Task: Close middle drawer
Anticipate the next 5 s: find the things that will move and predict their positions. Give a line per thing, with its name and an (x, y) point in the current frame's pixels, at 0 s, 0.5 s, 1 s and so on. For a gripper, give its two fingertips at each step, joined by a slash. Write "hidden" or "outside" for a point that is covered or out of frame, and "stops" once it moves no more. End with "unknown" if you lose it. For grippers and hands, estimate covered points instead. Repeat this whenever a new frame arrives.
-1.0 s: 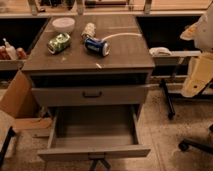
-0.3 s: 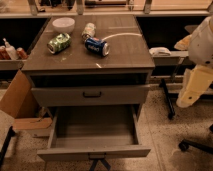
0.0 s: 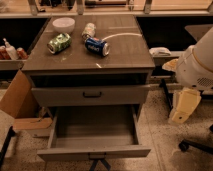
robot gripper: (163, 67)/(172, 124) (162, 71)/(172, 127) (157, 92)/(171, 146) (152, 112)/(169, 163) (151, 123)/(167, 170) (146, 136)/(158, 169) (143, 155)/(147, 165) (142, 162)/(143, 166) (140, 166)/(141, 169) (138, 165)/(140, 168) (136, 164)/(138, 167)

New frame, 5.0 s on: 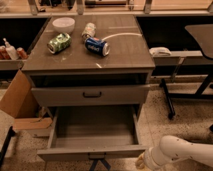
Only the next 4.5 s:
gray drawer with black handle: (95, 134) (95, 132) (95, 131) (95, 128) (95, 125) (95, 122) (95, 119) (95, 117) (95, 115) (95, 114)
robot gripper: (136, 164)/(138, 167) (134, 159)/(135, 163) (131, 155)/(133, 158) (131, 151)/(133, 154) (130, 145)/(132, 148) (128, 138)/(130, 142) (126, 132)/(128, 135) (126, 126)/(127, 130) (125, 122)/(126, 126) (125, 120)/(126, 123)

